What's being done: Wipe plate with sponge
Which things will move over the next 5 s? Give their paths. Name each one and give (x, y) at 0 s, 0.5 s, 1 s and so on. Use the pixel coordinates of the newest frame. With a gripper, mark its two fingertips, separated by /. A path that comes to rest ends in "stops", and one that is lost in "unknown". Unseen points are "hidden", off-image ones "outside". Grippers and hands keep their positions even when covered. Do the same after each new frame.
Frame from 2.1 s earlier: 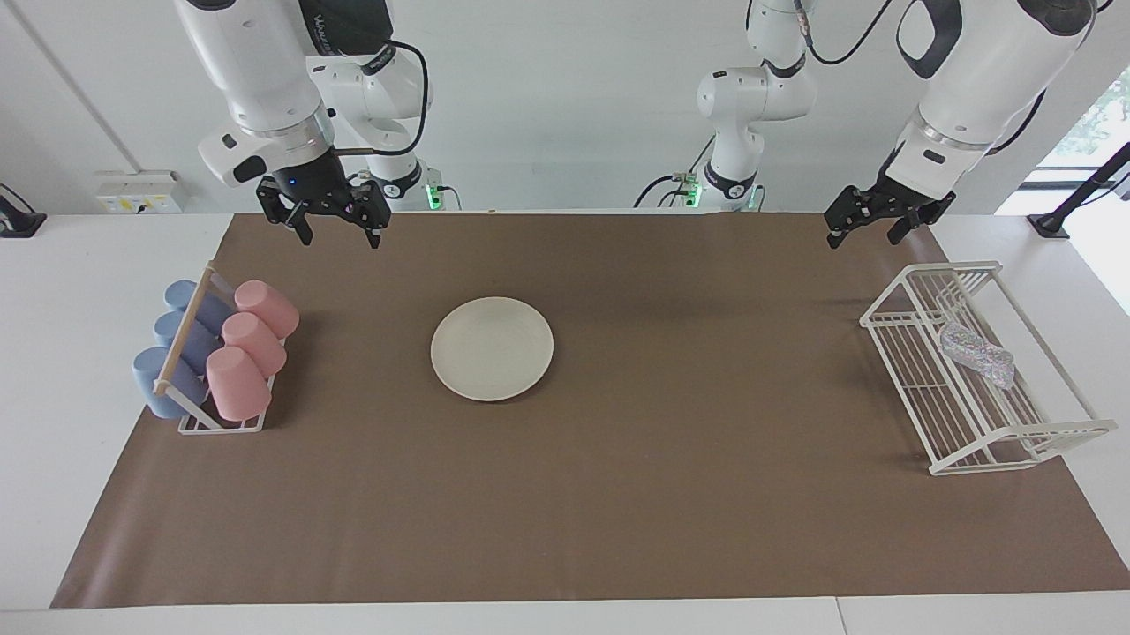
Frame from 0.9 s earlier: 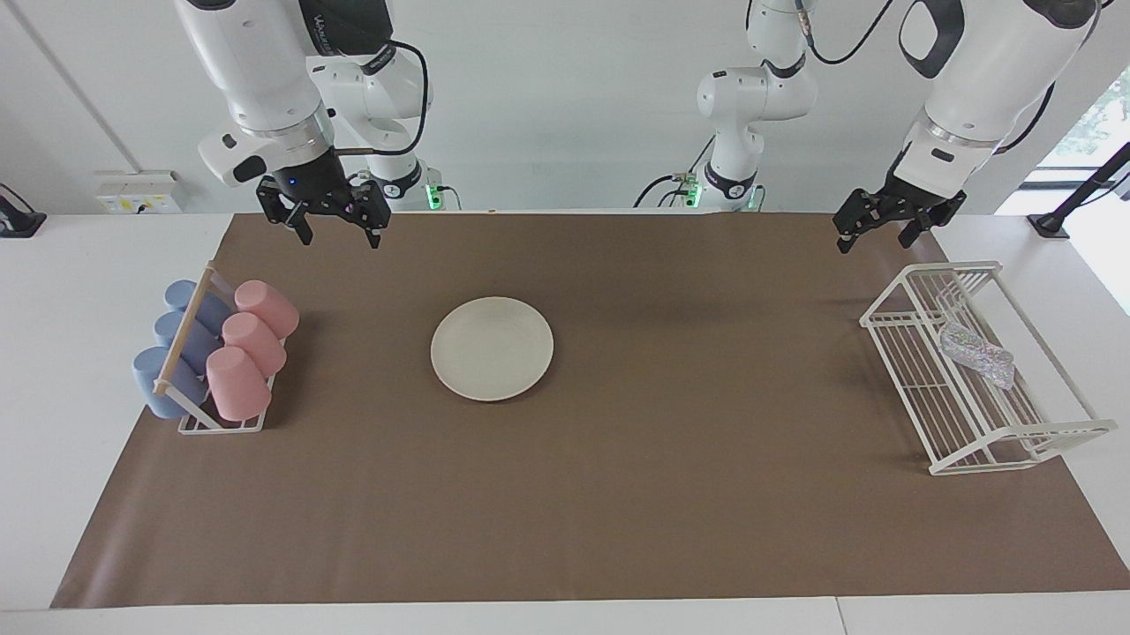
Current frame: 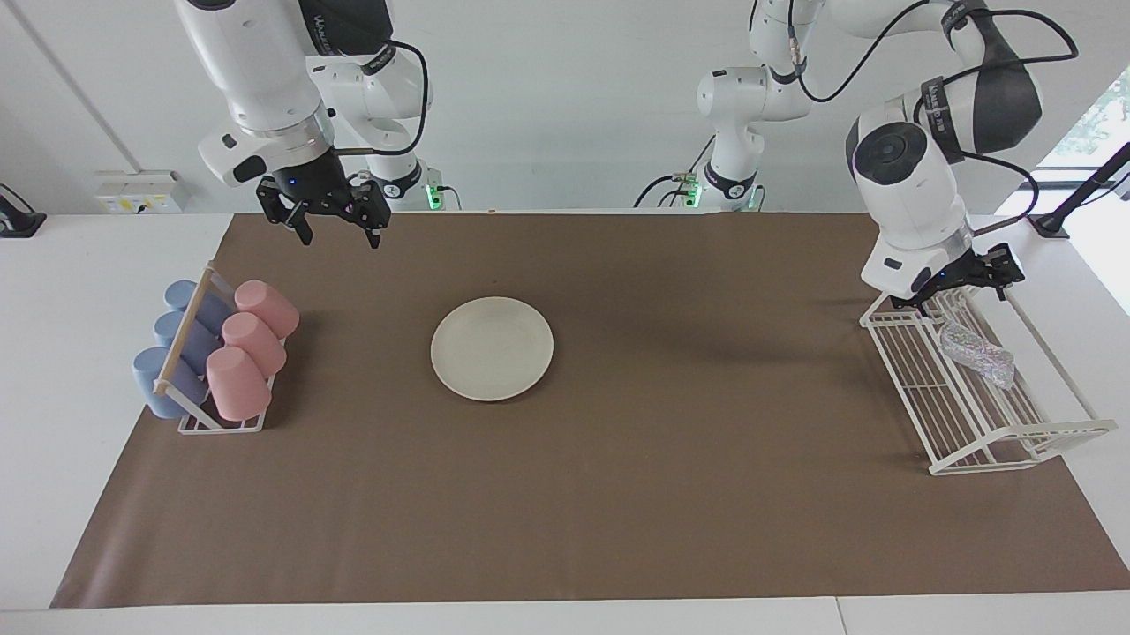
silver mesh sponge: (976, 355) (976, 355) (976, 355) (978, 355) (986, 355) (991, 358) (1000, 358) (971, 348) (909, 336) (835, 320) (758, 288)
robot's left gripper: (929, 309)/(1000, 292) (926, 341)/(991, 320) (926, 352)/(984, 325) (943, 352)/(989, 330) (951, 354)/(982, 339) (965, 350)/(969, 348) (973, 346)/(975, 345) (978, 327)/(980, 326) (893, 320)/(894, 319) (847, 308)/(847, 307) (794, 285)/(793, 285)
robot's right gripper: (311, 241)/(374, 244) (311, 241)/(374, 244) (311, 241)/(374, 244) (311, 241)/(374, 244) (311, 241)/(374, 244) (312, 241)/(374, 244) (312, 241)/(374, 244) (327, 236)/(386, 244) (347, 221)/(396, 239) (371, 199)/(404, 227) (394, 196)/(417, 226)

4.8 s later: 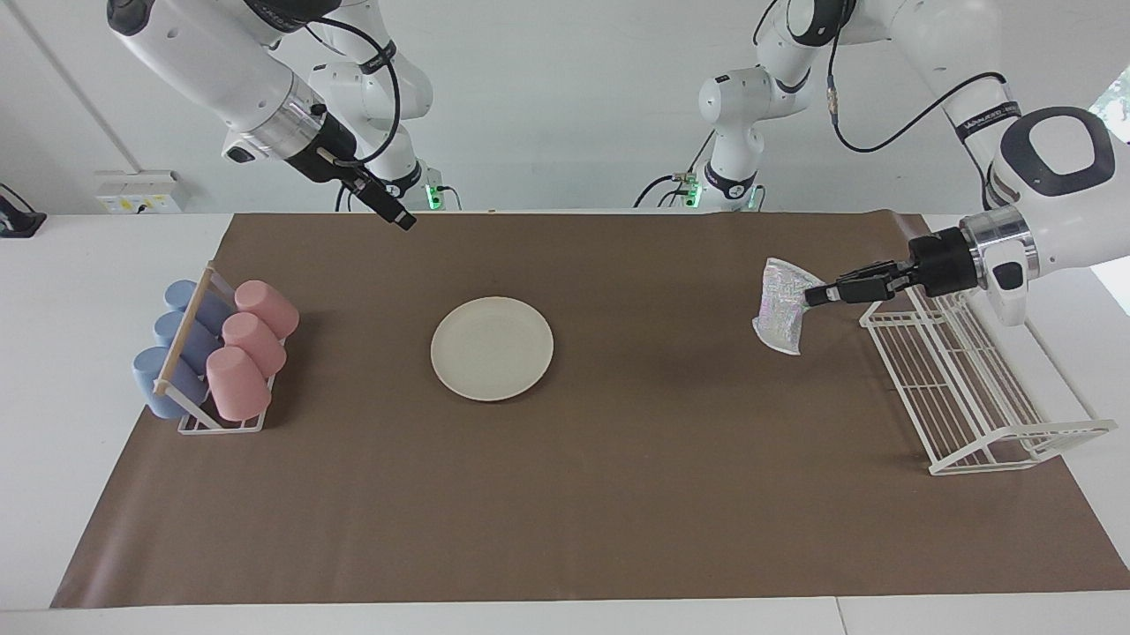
silver mesh sponge: (784, 305) (714, 260) (672, 239) (649, 228) (629, 221) (617, 218) (615, 221) (611, 224) (594, 249) (528, 334) (515, 347)
robot's left gripper: (814, 298)/(814, 298) (755, 255)/(754, 255) (691, 223)/(691, 223) (685, 227)/(684, 227) (650, 216)/(650, 217) (650, 217)/(649, 217) (644, 218)/(644, 218) (636, 212)/(633, 215) (639, 212)/(637, 220) (645, 221)/(651, 231) (665, 245)/(679, 255)
robot's right gripper: (382, 196)/(410, 225) (428, 203)/(449, 231) (525, 197)/(552, 217) (585, 186)/(613, 209) (606, 204)/(629, 231) (607, 210)/(629, 236) (614, 229)/(618, 234) (611, 233)/(613, 236) (572, 278)/(575, 281) (515, 346)/(518, 349) (514, 354)/(517, 357)

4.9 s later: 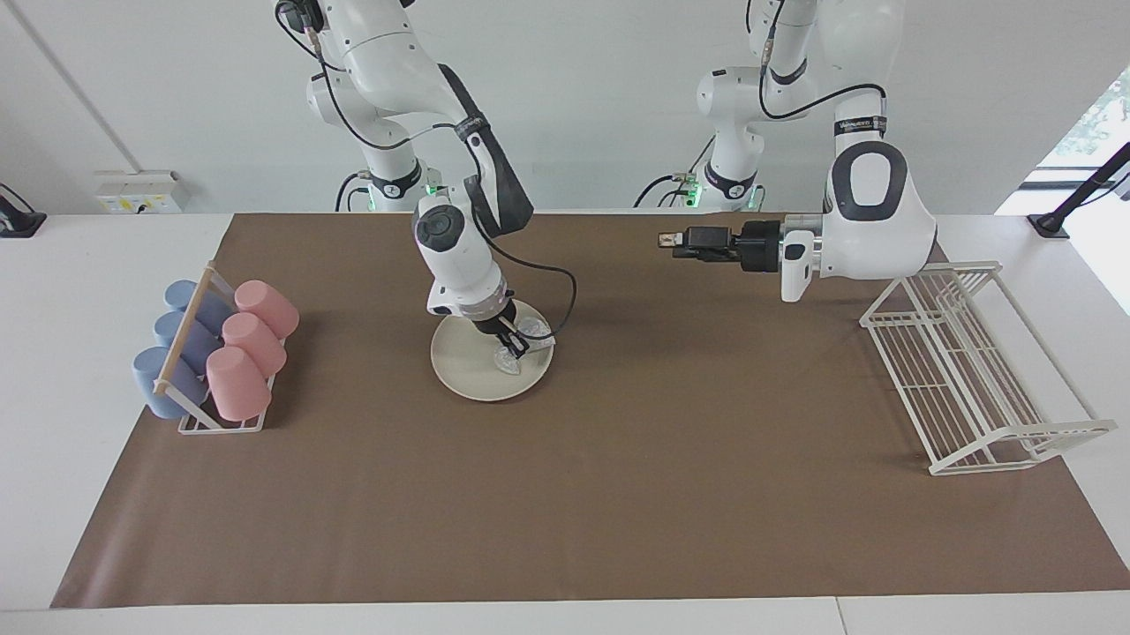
silver mesh sponge: (519, 346) (481, 361) (509, 349) (509, 350) (482, 361) (505, 349) (527, 335) (543, 316) (572, 296) (611, 284) (613, 282)
robot's left gripper: (663, 242)/(676, 252) (686, 269)/(710, 278) (714, 290)/(747, 296) (749, 298)/(791, 302) (770, 300)/(811, 303) (772, 301)/(813, 303) (773, 300)/(814, 303) (773, 299)/(814, 301) (739, 272)/(764, 287) (685, 243)/(696, 273) (632, 235)/(641, 269)
robot's right gripper: (515, 353)/(518, 356) (481, 368)/(484, 371) (503, 359)/(506, 362) (508, 358)/(510, 361) (470, 373)/(473, 376) (516, 349)/(519, 352) (518, 344)/(521, 347) (543, 317)/(545, 321) (586, 293)/(588, 297) (606, 288)/(608, 292) (605, 287)/(607, 291)

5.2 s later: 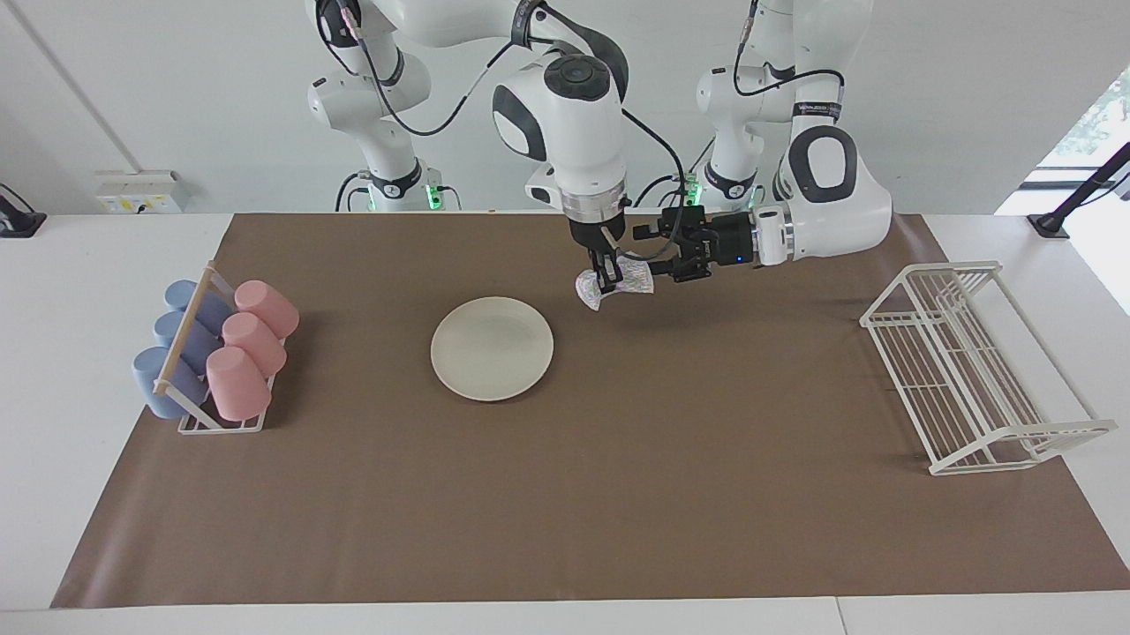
silver mesh sponge: (613, 282) (613, 282) (613, 283) (618, 286) (639, 296) (668, 302) (717, 308) (787, 301) (856, 298) (945, 315) (993, 347)
robot's left gripper: (622, 237)/(632, 271) (621, 258)/(625, 270) (623, 264)/(623, 266) (623, 264)/(624, 266) (642, 274)/(643, 276) (671, 280)/(674, 281) (713, 291)/(716, 291) (783, 275)/(787, 274) (850, 260)/(854, 259) (922, 285)/(926, 283) (973, 328)/(977, 327)
robot's right gripper: (605, 287)/(607, 291) (604, 288)/(606, 292) (604, 288)/(606, 292) (569, 267)/(591, 297) (449, 252)/(495, 274) (353, 230)/(410, 244) (282, 241)/(345, 242) (279, 243)/(343, 240) (256, 240)/(319, 240) (245, 240)/(307, 241) (225, 245)/(289, 243)

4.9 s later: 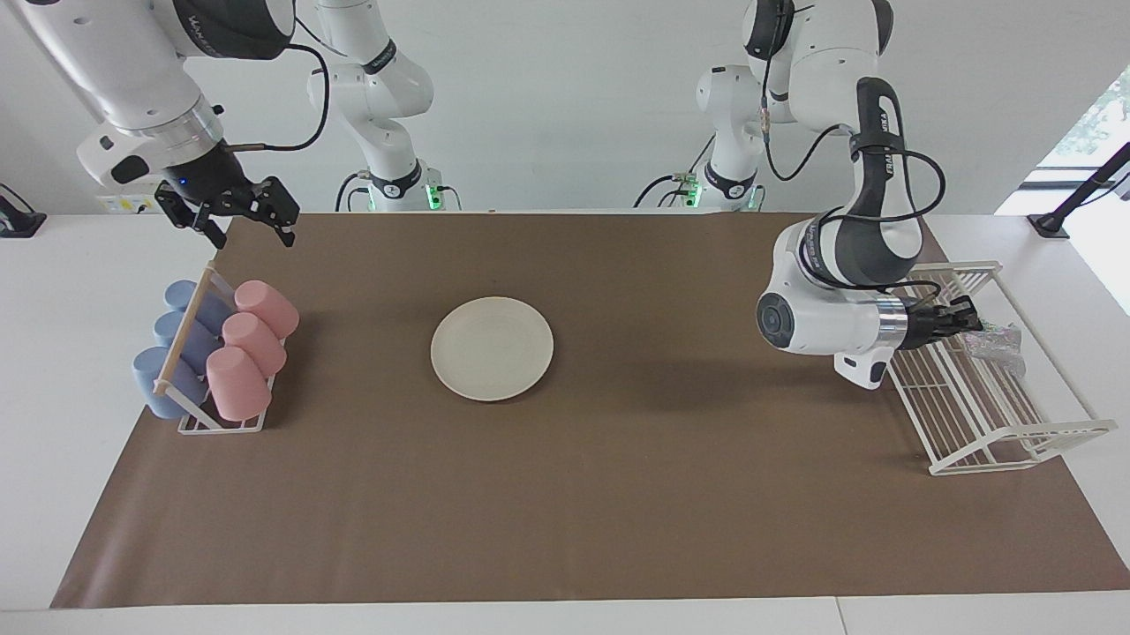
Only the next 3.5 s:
silver mesh sponge: (996, 346) (975, 355) stops
robot's left gripper: (974, 325)/(978, 324) (956, 335)/(960, 333) (957, 342)/(964, 338) (932, 353)/(982, 330) (919, 357)/(975, 330) (905, 328)/(962, 295) (909, 266)/(964, 248) (856, 236)/(909, 227)

